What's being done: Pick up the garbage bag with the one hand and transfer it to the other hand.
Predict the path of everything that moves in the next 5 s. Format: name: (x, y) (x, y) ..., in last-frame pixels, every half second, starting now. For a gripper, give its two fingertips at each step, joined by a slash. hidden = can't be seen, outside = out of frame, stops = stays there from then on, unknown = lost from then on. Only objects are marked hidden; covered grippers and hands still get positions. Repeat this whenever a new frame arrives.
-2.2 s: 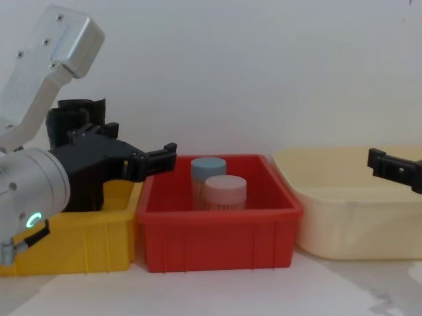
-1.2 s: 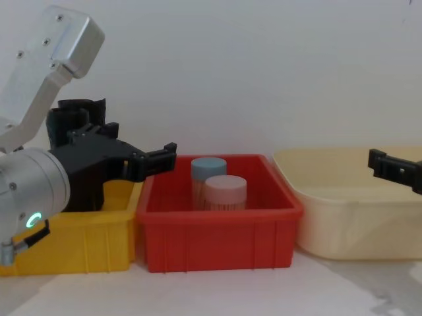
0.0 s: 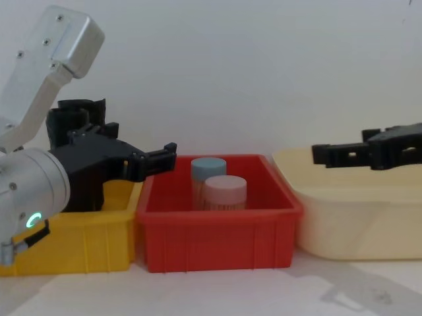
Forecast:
pink-lidded toothpick jar: (226, 210) (226, 210) (226, 210) (226, 210) (225, 210) (240, 183) (259, 150) (312, 109) (355, 157) (371, 197) (372, 196)
robot's left gripper: (121, 124)/(176, 145) (121, 124)/(176, 145) (121, 124)/(176, 145) (121, 124)/(176, 145) (121, 124)/(176, 145) (121, 124)/(176, 145) (121, 124)/(176, 145) (121, 124)/(176, 145) (121, 124)/(176, 145) (124, 121)/(179, 142) (105, 130)/(160, 150)
robot's right gripper: (314, 154)/(360, 136) (270, 166)/(312, 146) (231, 175)/(271, 154) (200, 189)/(240, 167) (194, 193)/(228, 175) (198, 189)/(224, 175) (227, 135)/(254, 121) (294, 73)/(322, 60) (324, 98)/(356, 82) (326, 118)/(368, 97) (328, 123)/(370, 102)

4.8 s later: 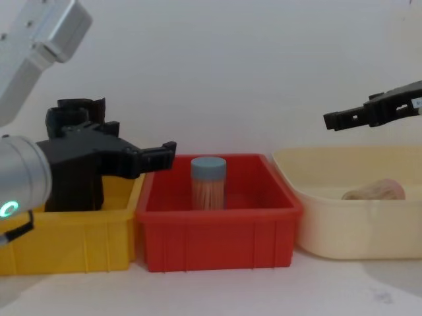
black garbage bag roll: (71, 174) (71, 174) (71, 174) (71, 174) (71, 174) (73, 174) (80, 164) (101, 117) (152, 77) (205, 81) (228, 87)
robot's left gripper: (121, 123)/(175, 144) (70, 140)/(127, 160) (16, 134)/(75, 153) (22, 120)/(77, 137) (49, 121)/(100, 132) (76, 129)/(114, 137) (86, 129)/(110, 134) (104, 73)/(125, 77) (155, 29)/(174, 29) (212, 39)/(230, 38) (231, 44)/(250, 43)
robot's right gripper: (327, 121)/(369, 100) (328, 124)/(370, 103) (328, 125)/(370, 104) (328, 125)/(370, 104) (328, 125)/(370, 104) (328, 125)/(370, 104) (328, 125)/(370, 104) (328, 125)/(370, 104) (328, 125)/(370, 104) (328, 125)/(370, 104) (302, 107)/(343, 90)

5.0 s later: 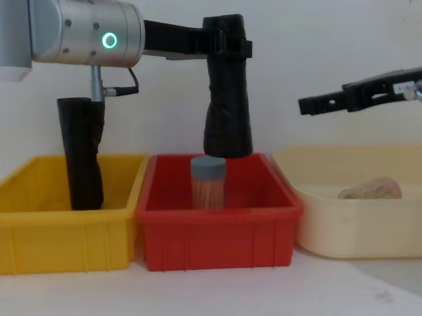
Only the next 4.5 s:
pink-lidded toothpick jar: (371, 194) (371, 194) (371, 194) (371, 194) (371, 194) (371, 194) (371, 194) (373, 195) (383, 196) (394, 198)
black garbage bag roll: (228, 87) (232, 89) (224, 89) (223, 88) (222, 88) (224, 87) (244, 86) (284, 98) (306, 144) (327, 190)
robot's left gripper: (231, 44)/(250, 43) (237, 46)/(255, 44) (238, 46)/(256, 44) (239, 46)/(258, 44) (239, 46)/(258, 44) (239, 46)/(259, 44) (230, 47)/(270, 43) stops
robot's right gripper: (302, 107)/(343, 90) (247, 101)/(285, 92) (203, 114)/(240, 110) (189, 121)/(225, 117) (188, 121)/(217, 117) (193, 120)/(213, 117) (208, 116)/(229, 113) (271, 118)/(292, 115) (336, 122)/(369, 115) (361, 123)/(402, 111)

